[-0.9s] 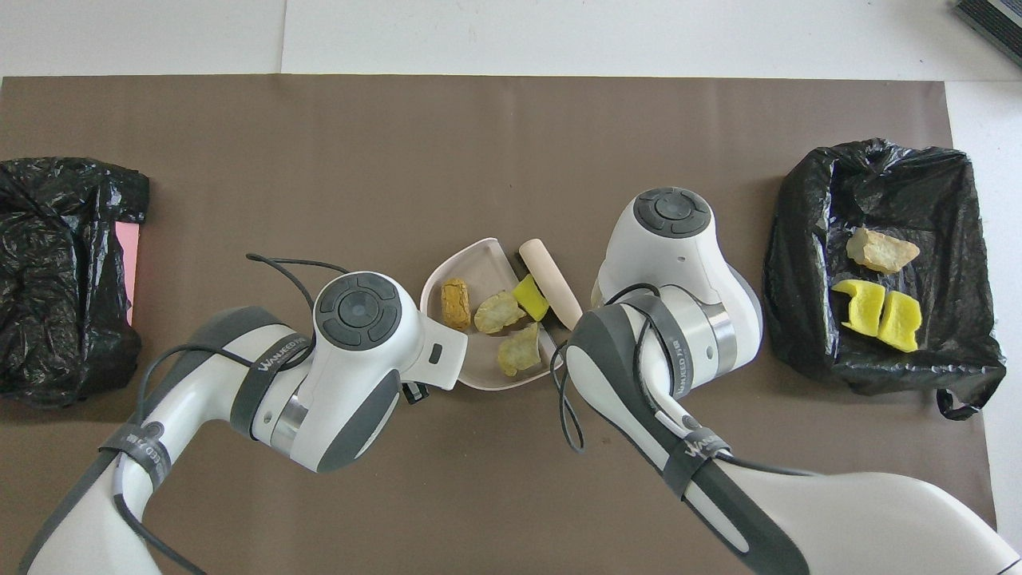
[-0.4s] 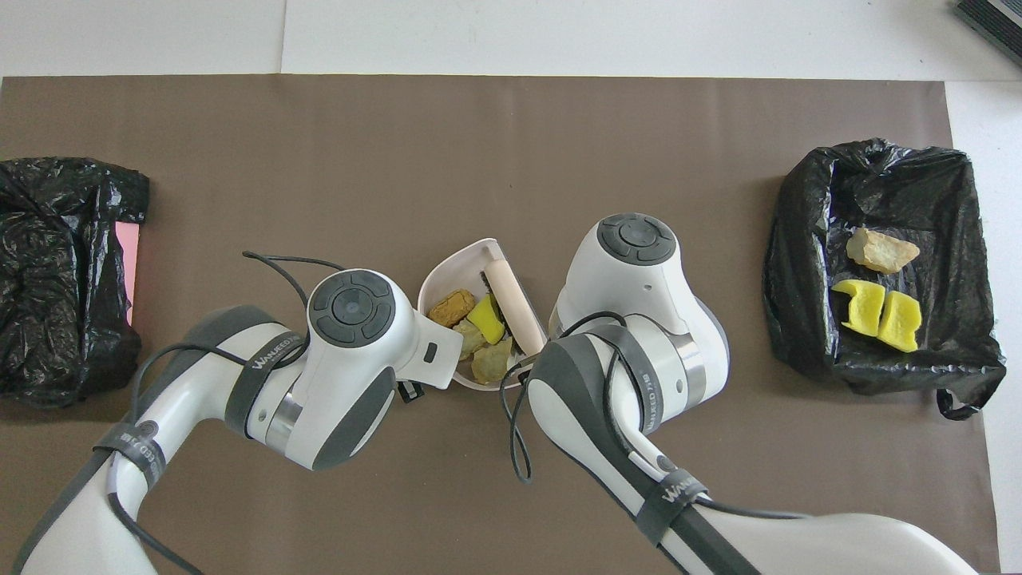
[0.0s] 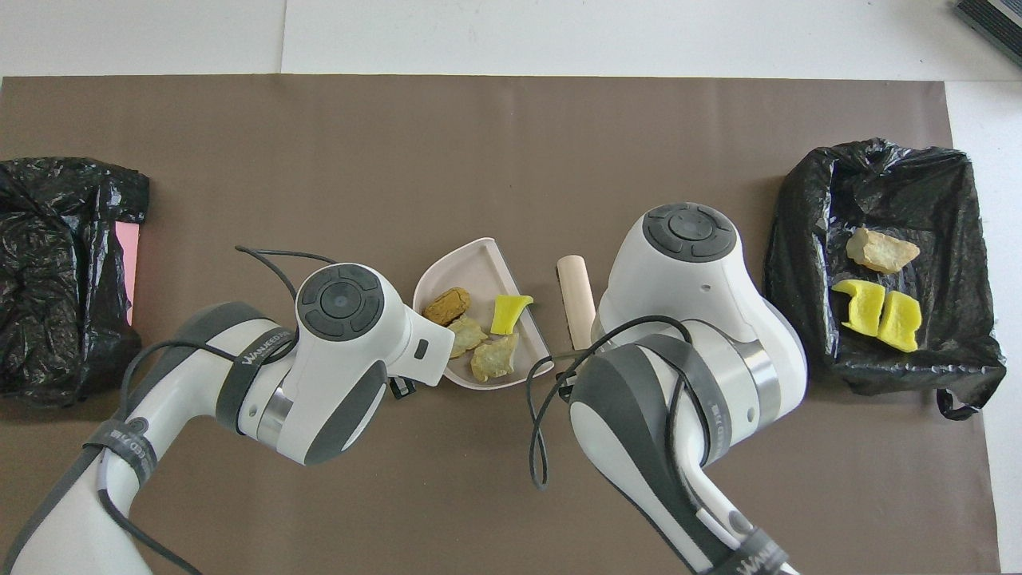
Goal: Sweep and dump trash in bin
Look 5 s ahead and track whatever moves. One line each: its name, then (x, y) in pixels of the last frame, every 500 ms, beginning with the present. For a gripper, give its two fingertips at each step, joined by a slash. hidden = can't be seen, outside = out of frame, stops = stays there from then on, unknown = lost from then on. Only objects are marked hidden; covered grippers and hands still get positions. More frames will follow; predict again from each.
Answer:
beige dustpan: (470, 318) (447, 308) (290, 261) (107, 241) (16, 240) hidden hidden hidden (4, 294) (52, 219) (197, 203)
beige hand brush: (583, 342) (569, 427) (544, 469) (533, 477) stops
yellow sponge piece: (509, 313) (484, 305) (338, 259) (147, 236) (19, 233) hidden (2, 294) (5, 292) hidden (3, 311) (3, 311)
orange-brown chunk: (447, 305) (420, 294) (267, 246) (112, 227) hidden hidden hidden hidden hidden hidden hidden
pale tan chunk: (462, 334) (432, 326) (278, 280) (125, 264) hidden hidden hidden hidden hidden hidden hidden
pale tan chunk: (493, 358) (465, 350) (321, 309) (138, 291) (19, 291) hidden hidden (14, 340) stops
robot's left gripper: (398, 364)/(390, 346) (361, 348)/(355, 329) (186, 308)/(180, 285) outside outside outside outside outside outside outside (128, 276)/(109, 260)
robot's right gripper: (609, 408)/(591, 410) (588, 491)/(569, 493) (550, 529)/(532, 529) (542, 533)/(525, 533) (562, 504)/(503, 505) (633, 383)/(568, 378) (737, 305)/(666, 296) (859, 270)/(774, 264) (1005, 270)/(905, 262) outside/(949, 271) (1019, 287)/(925, 280)

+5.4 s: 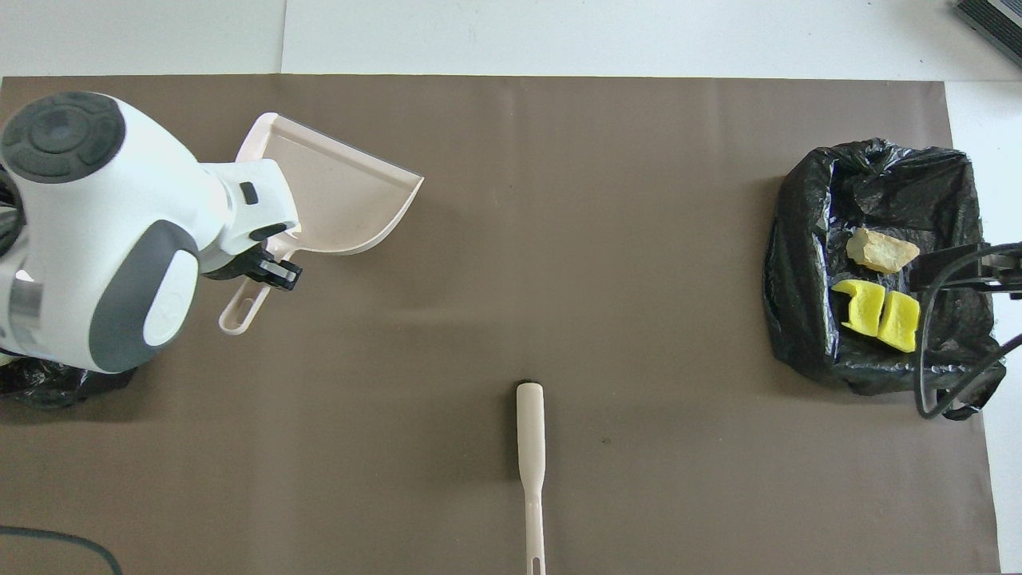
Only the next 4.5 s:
beige dustpan: (321, 198) (444, 210) (514, 214) (527, 213) stops
robot's left gripper: (287, 279)/(265, 270) (462, 284)/(441, 282) (533, 274)/(513, 274) (541, 270)/(519, 271) (540, 256)/(477, 256) (384, 272)/(310, 262) (211, 280)/(127, 260) (95, 281)/outside (89, 278)/outside (86, 279)/outside
robot's right gripper: (1012, 287)/(918, 280) (1011, 287)/(918, 280) outside/(933, 279) outside/(940, 279) outside/(960, 279) outside/(945, 279) outside/(936, 301) outside/(943, 302) stops

